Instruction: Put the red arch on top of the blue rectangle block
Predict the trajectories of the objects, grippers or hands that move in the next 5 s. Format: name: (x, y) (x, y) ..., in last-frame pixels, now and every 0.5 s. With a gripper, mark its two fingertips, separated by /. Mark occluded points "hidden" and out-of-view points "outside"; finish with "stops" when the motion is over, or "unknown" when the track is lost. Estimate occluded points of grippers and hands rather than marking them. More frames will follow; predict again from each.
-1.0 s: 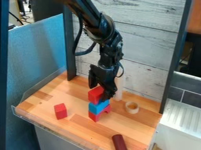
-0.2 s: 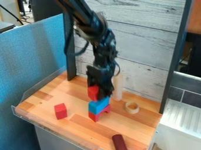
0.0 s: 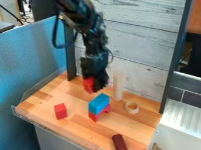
red block: (92, 83) (78, 77) (70, 78) (76, 85) (88, 90) (94, 93) (95, 94) (96, 94) (98, 95) stops
black robot gripper: (85, 81)/(96, 90) (70, 77)/(84, 84) (62, 79)/(76, 85) (68, 85)/(81, 91) (80, 89)/(93, 96) (86, 92)/(98, 100) (87, 92)/(99, 101) (88, 93)/(100, 101) (90, 94)/(101, 102) (89, 95)/(102, 103) (89, 96)/(103, 104)

